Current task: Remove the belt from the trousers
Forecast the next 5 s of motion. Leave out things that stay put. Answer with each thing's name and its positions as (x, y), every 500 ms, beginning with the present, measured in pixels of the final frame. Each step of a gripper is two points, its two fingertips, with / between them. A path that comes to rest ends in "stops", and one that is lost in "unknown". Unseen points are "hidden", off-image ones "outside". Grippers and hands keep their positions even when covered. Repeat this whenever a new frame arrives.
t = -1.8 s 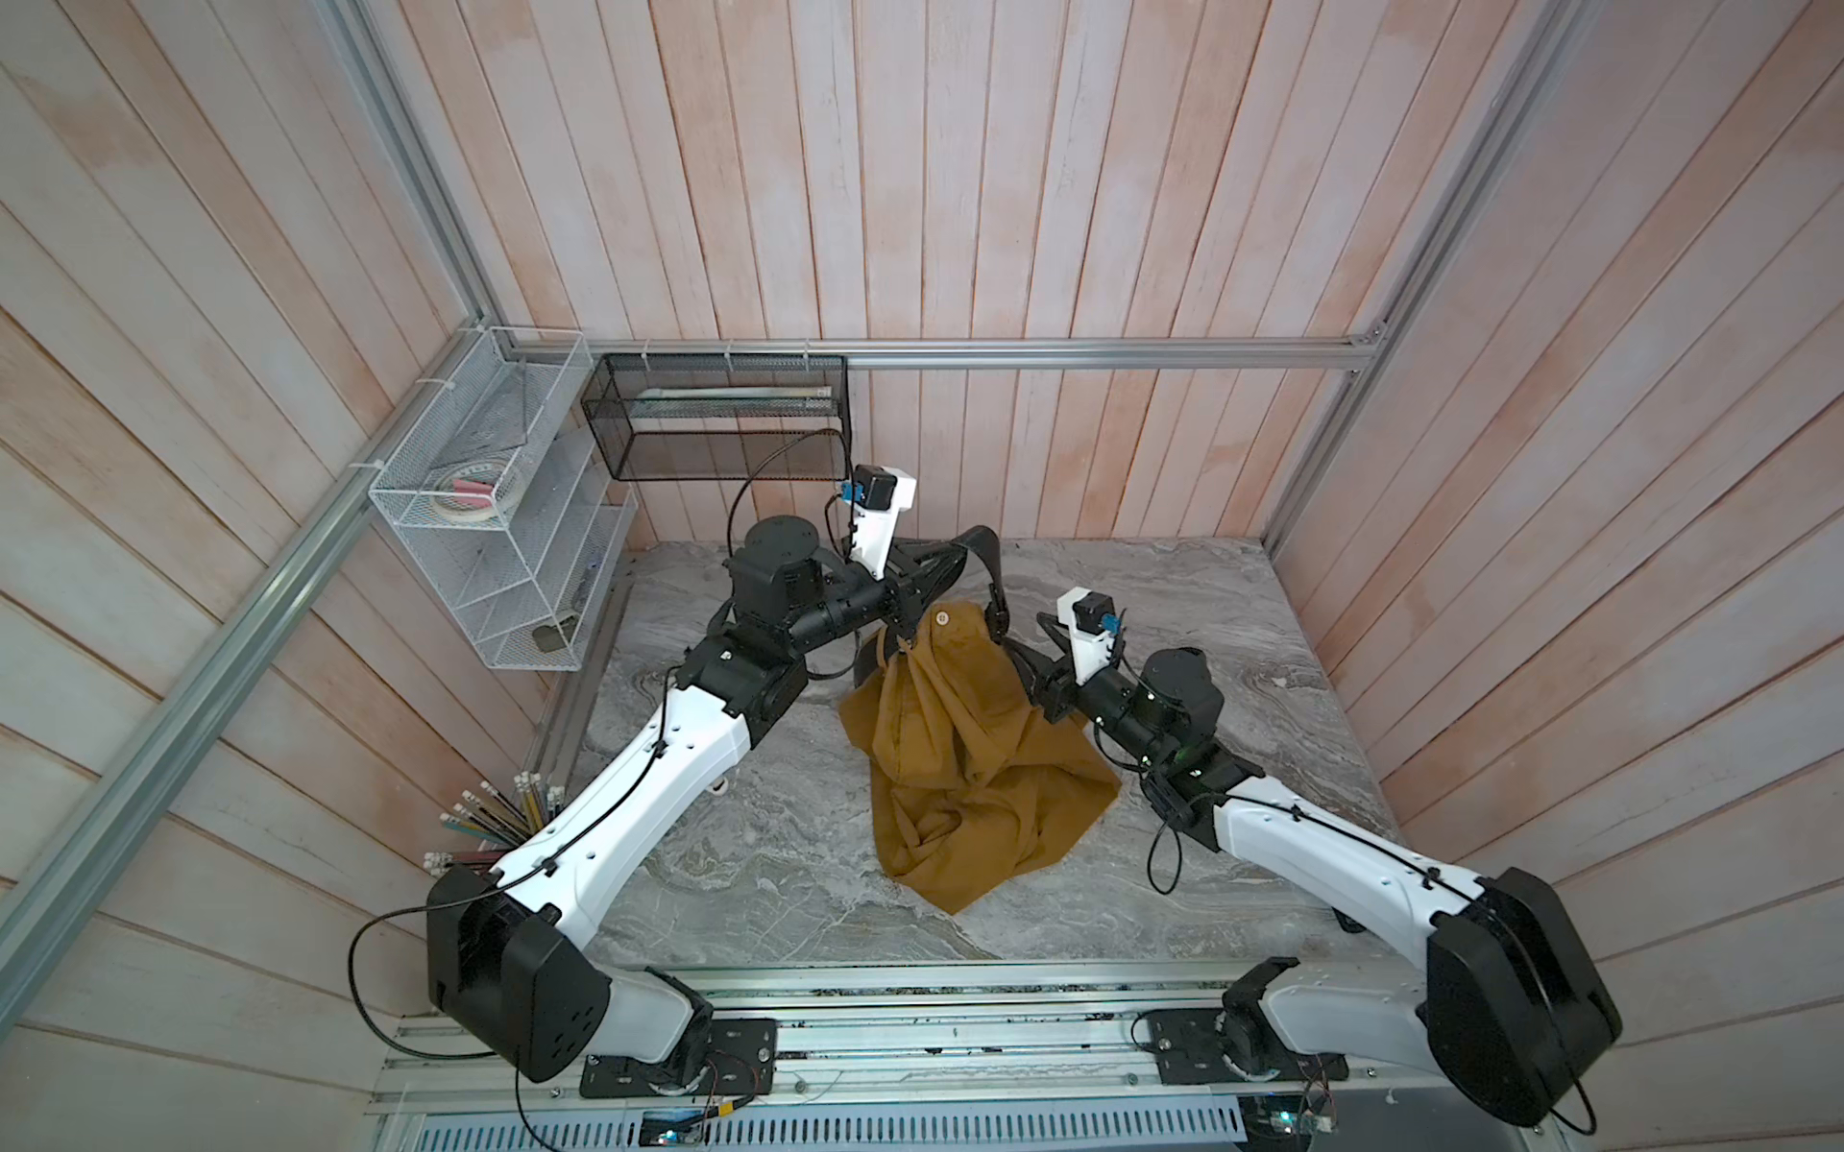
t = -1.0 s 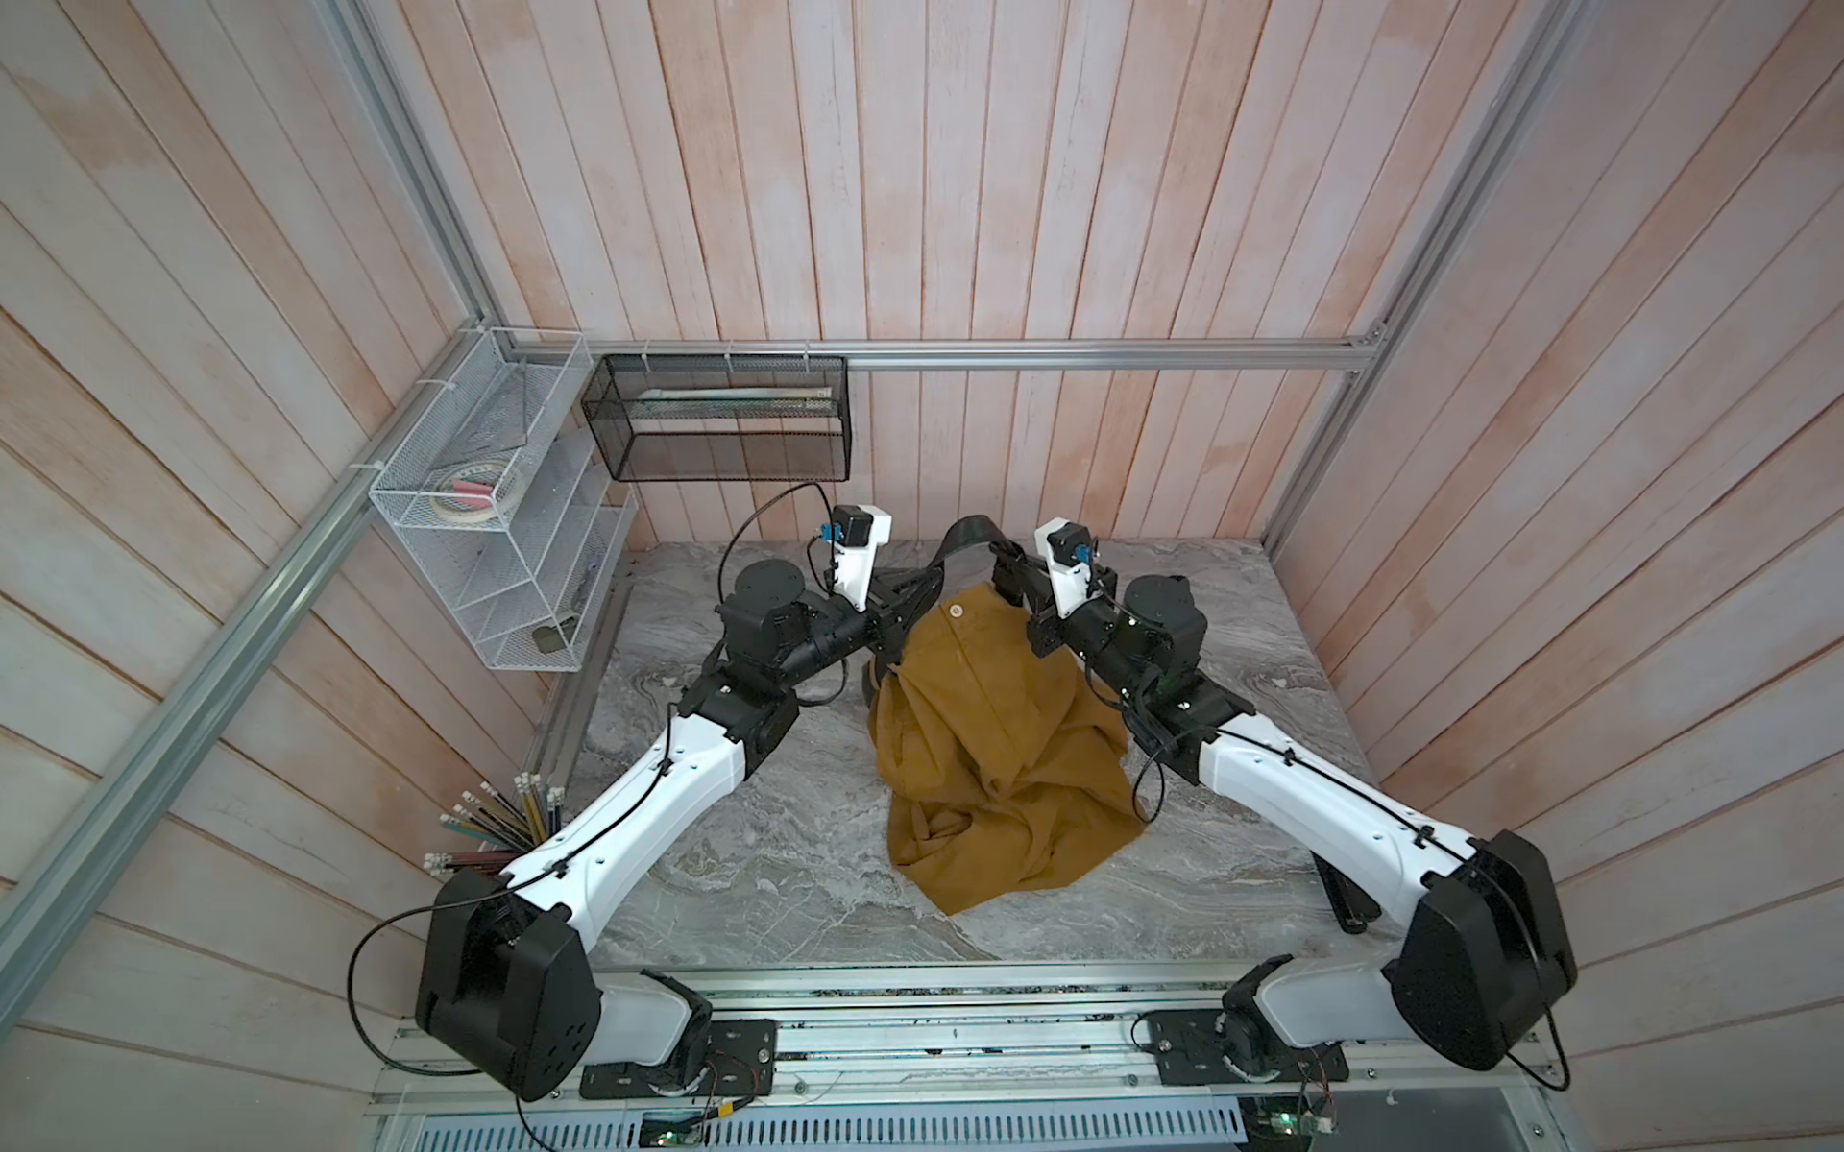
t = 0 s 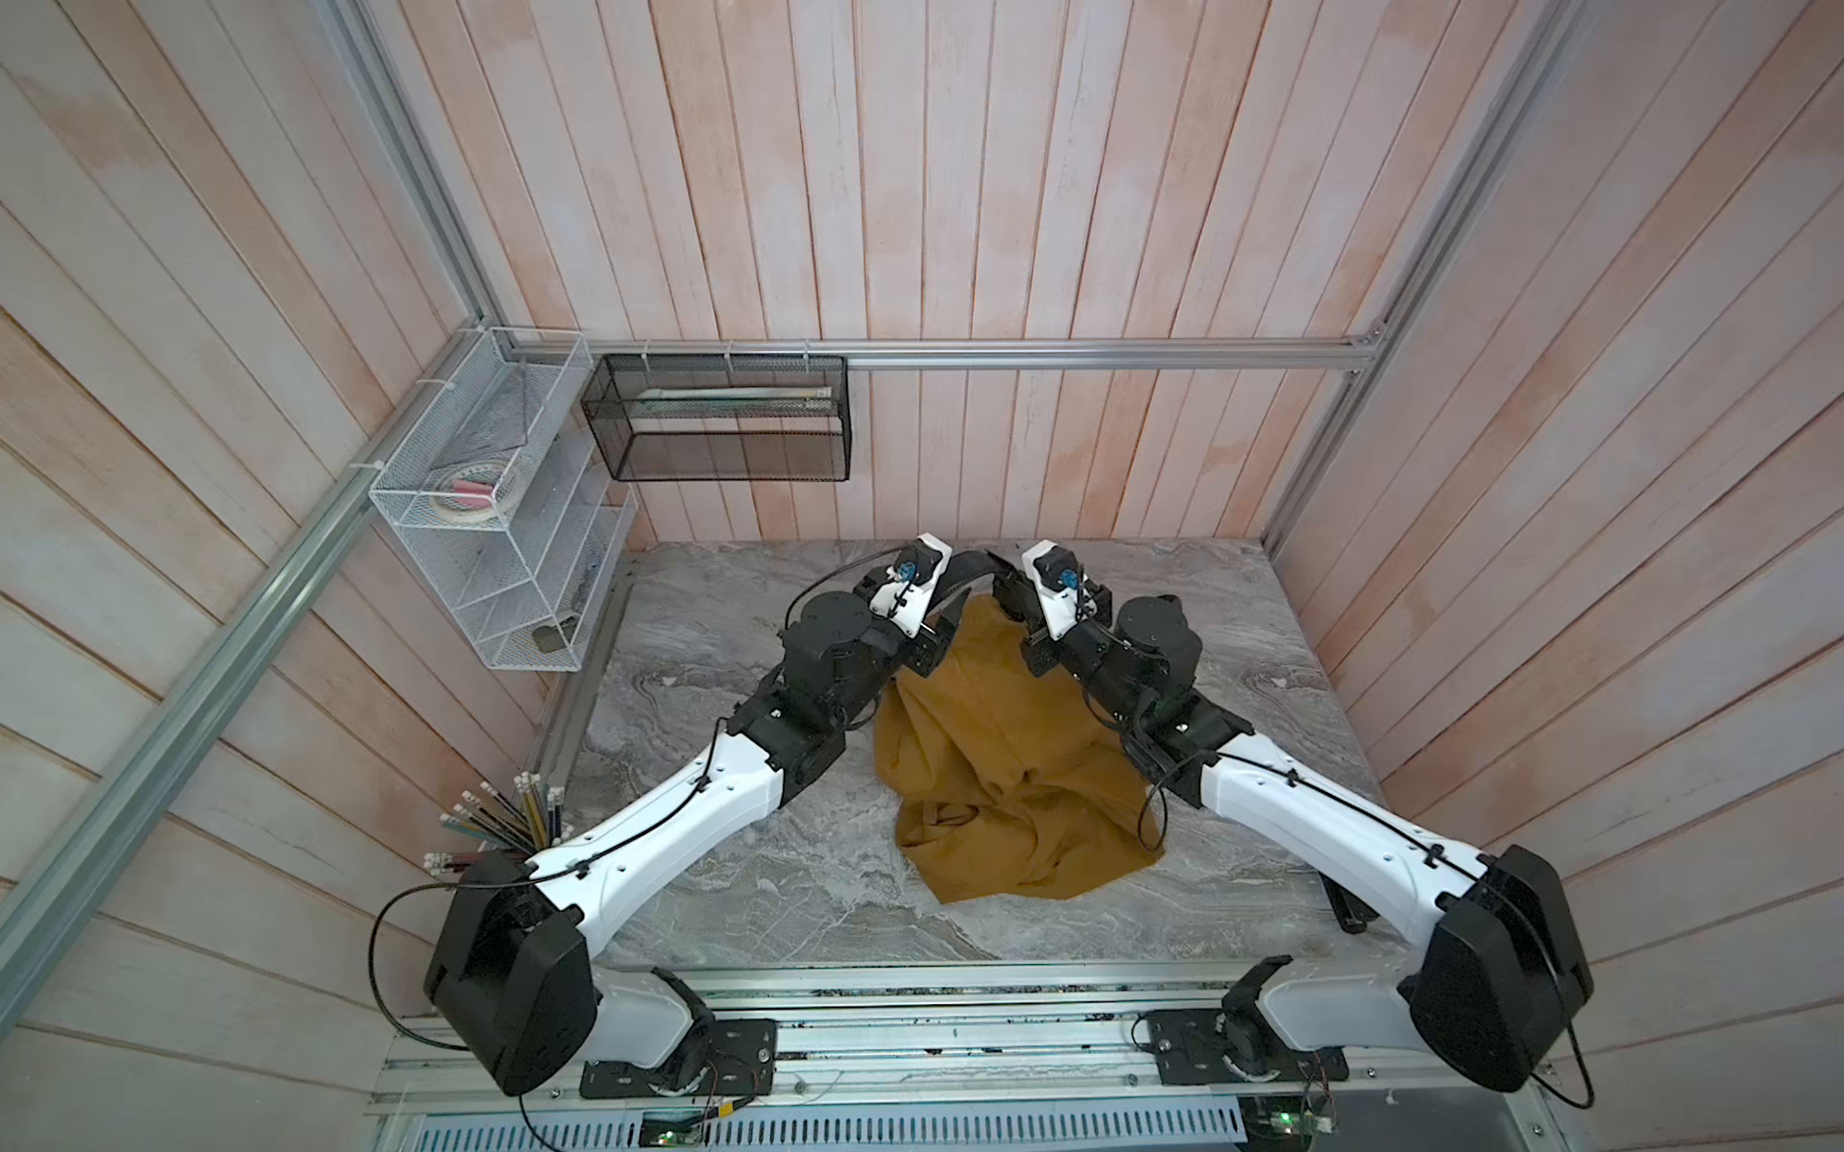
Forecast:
robot's left gripper: (922, 563)/(965, 591) (964, 561)/(994, 592) (981, 583)/(985, 588) (992, 588)/(996, 592) (993, 590)/(996, 594) (992, 590)/(996, 595) (991, 593)/(995, 598) stops
robot's right gripper: (1010, 579)/(1015, 576) (1014, 590)/(1019, 587) (1021, 610)/(1051, 592) (1025, 593)/(1059, 572) (1010, 601)/(1033, 584) (1011, 594)/(1023, 586) (1011, 597)/(1021, 591) (1009, 608)/(1019, 600) stops

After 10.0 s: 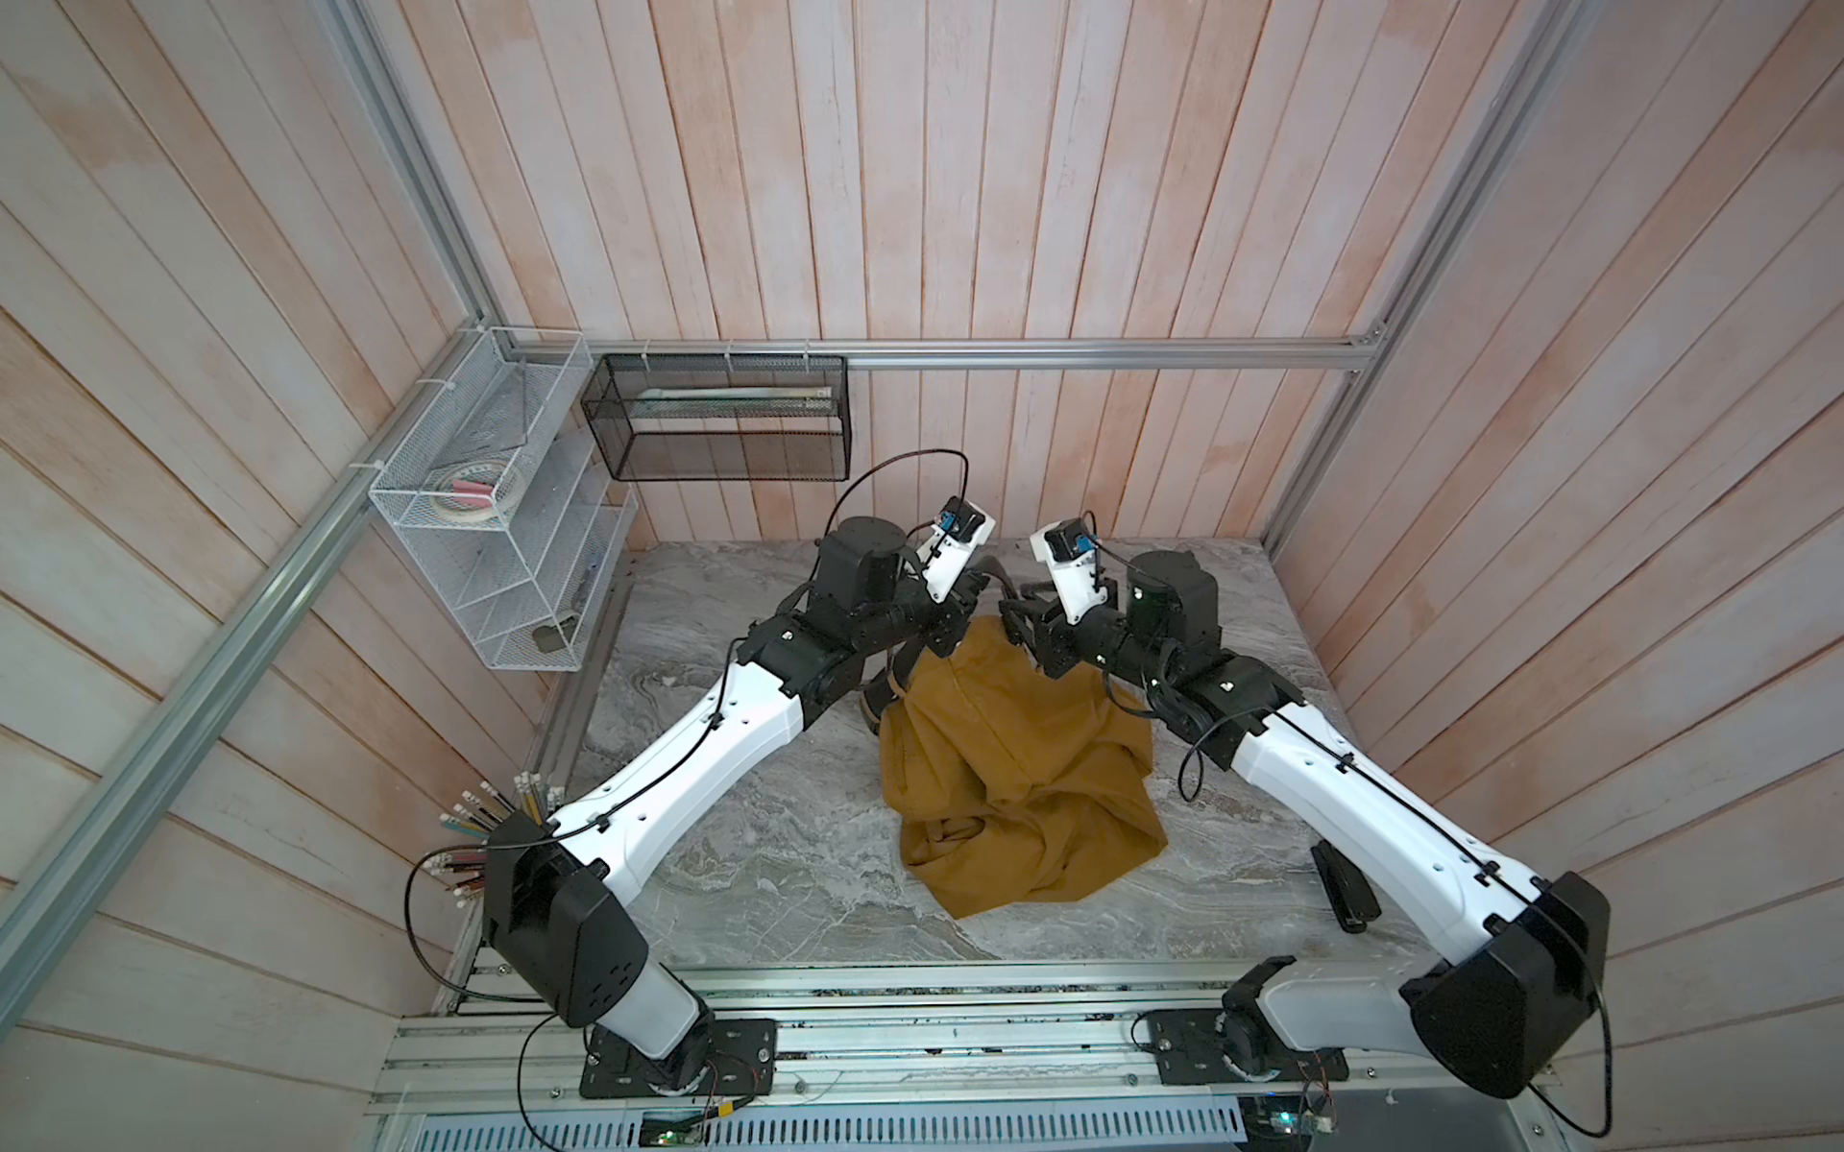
robot's left gripper: (981, 578)/(986, 582) (980, 578)/(985, 582) (977, 583)/(982, 587) (977, 583)/(981, 587) (981, 580)/(985, 584) (981, 581)/(985, 585) (972, 578)/(976, 581) (969, 565)/(974, 568) stops
robot's right gripper: (1001, 605)/(1021, 591) (1002, 603)/(1011, 596) (1003, 608)/(1008, 605) (1001, 610)/(1007, 606) (1009, 608)/(1010, 607) (1007, 609)/(1009, 608) (1001, 610)/(1005, 608) (1000, 618)/(1008, 612) (1011, 650)/(1023, 643) (1009, 583)/(1032, 570) (992, 594)/(1016, 579)

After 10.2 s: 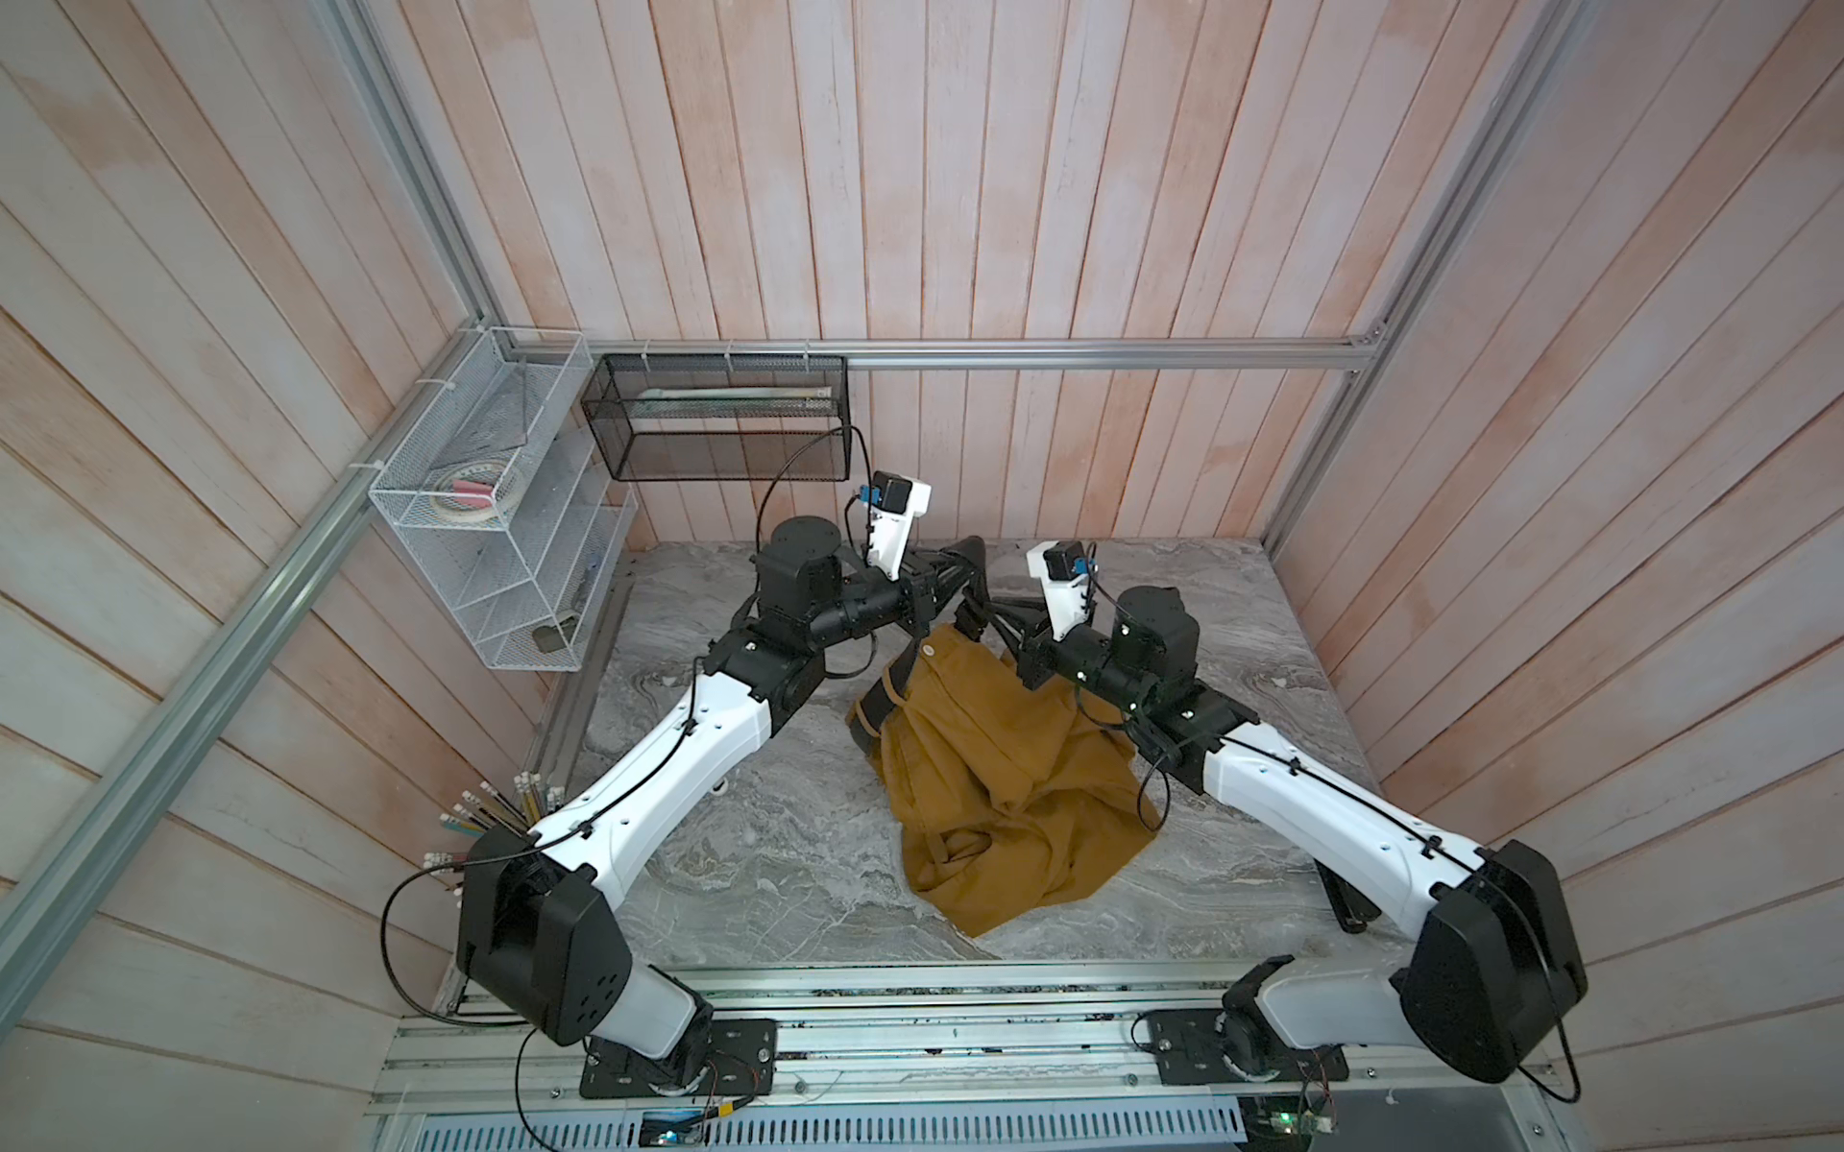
robot's left gripper: (975, 559)/(979, 561) (969, 531)/(972, 534) (966, 537)/(969, 540) (965, 541)/(969, 544) (910, 601)/(937, 623) (944, 553)/(978, 594) (972, 594)/(976, 599) stops
robot's right gripper: (987, 610)/(993, 606) (996, 650)/(1006, 644) (1003, 634)/(1026, 620) (978, 619)/(984, 615) (1005, 578)/(1016, 572) (1007, 597)/(1018, 591) (1001, 610)/(1011, 604) (1017, 624)/(1044, 609) (1018, 580)/(1037, 570) (1010, 590)/(1032, 576) (1011, 591)/(1022, 583)

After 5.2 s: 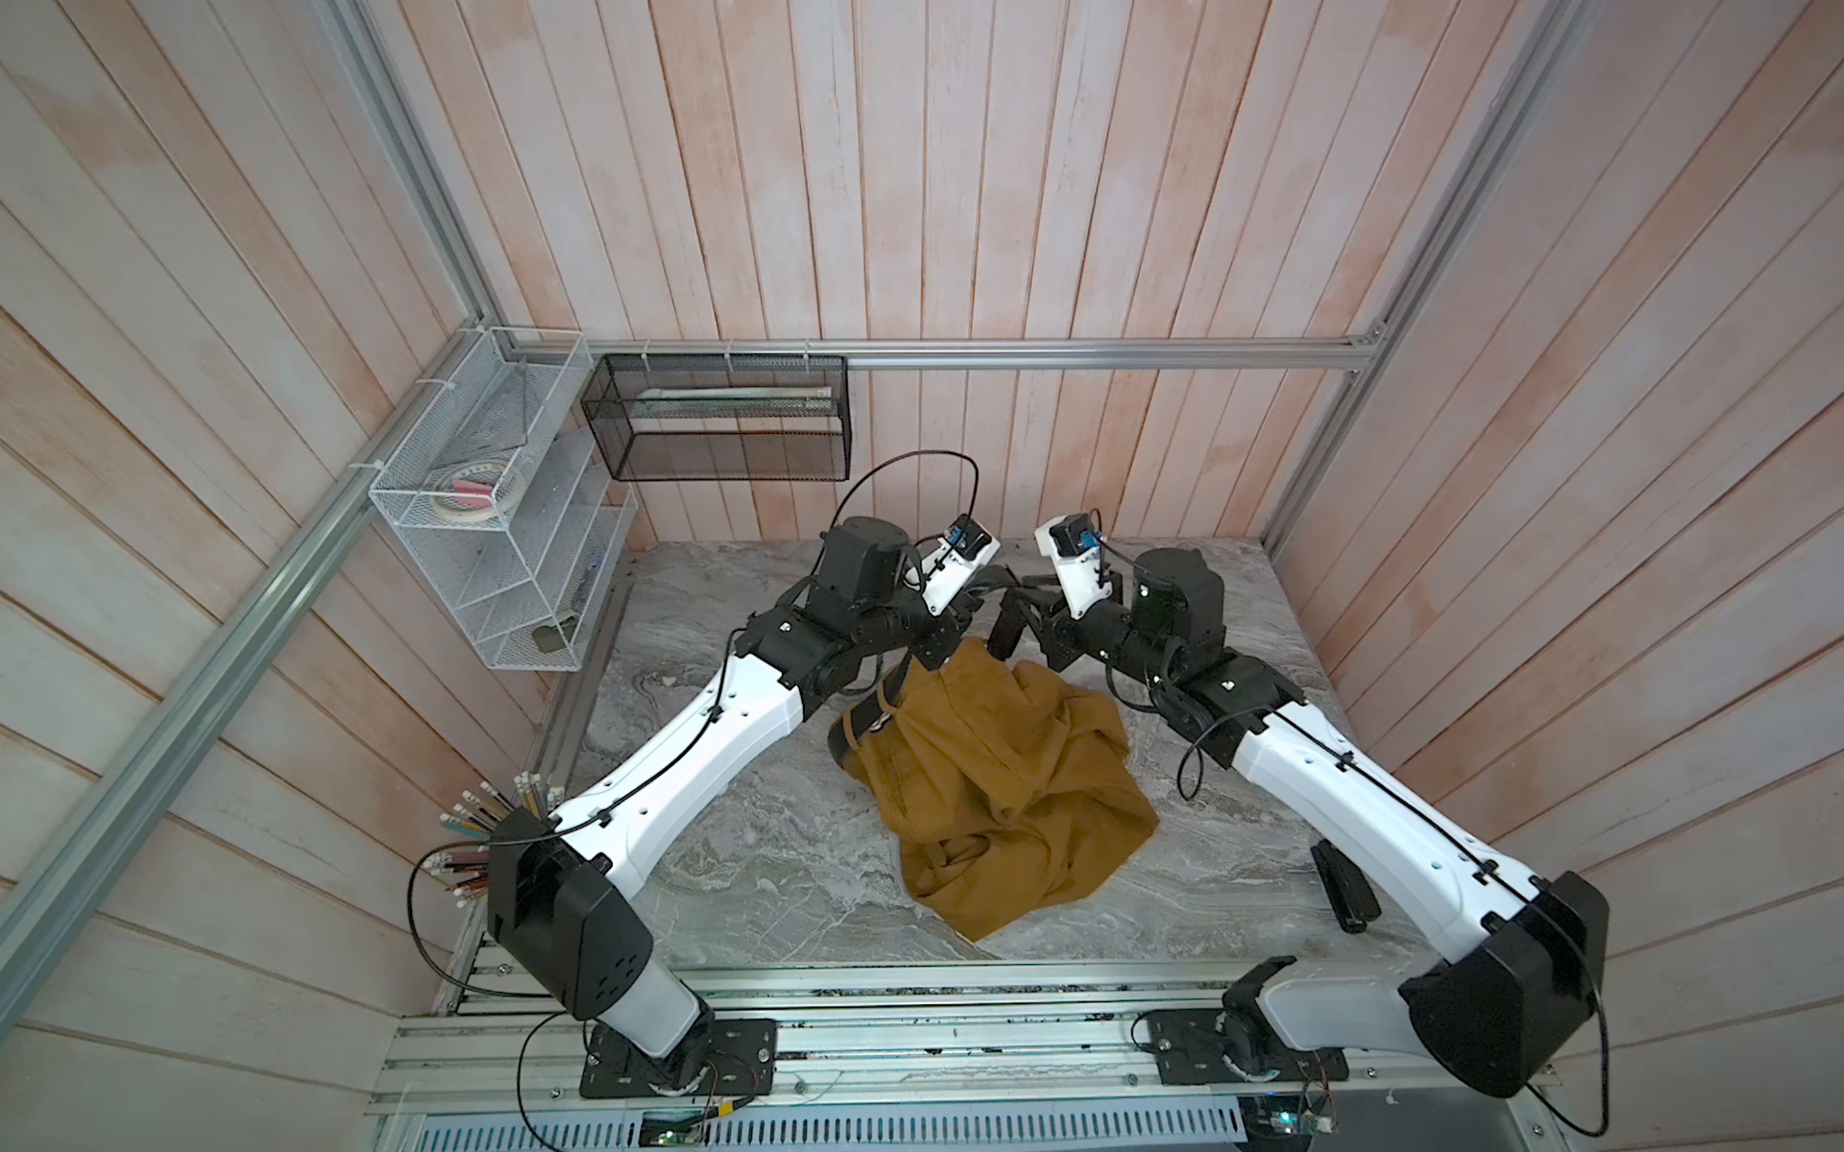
robot's left gripper: (976, 600)/(980, 605) (977, 600)/(981, 605) (980, 599)/(984, 604) (982, 599)/(986, 603) (983, 600)/(987, 604) (985, 602)/(988, 606) (970, 601)/(975, 604) (971, 601)/(975, 604) (967, 598)/(971, 601) (960, 588)/(964, 591) (950, 551)/(954, 554)
robot's right gripper: (1008, 594)/(1022, 584) (1005, 594)/(1019, 584) (1007, 591)/(1020, 582) (1011, 589)/(1019, 584) (1014, 590)/(1017, 588) (1012, 595)/(1015, 594) (995, 605)/(1001, 600) (993, 605)/(995, 602) (987, 608)/(992, 603) (985, 615)/(989, 612) (986, 648)/(991, 644)

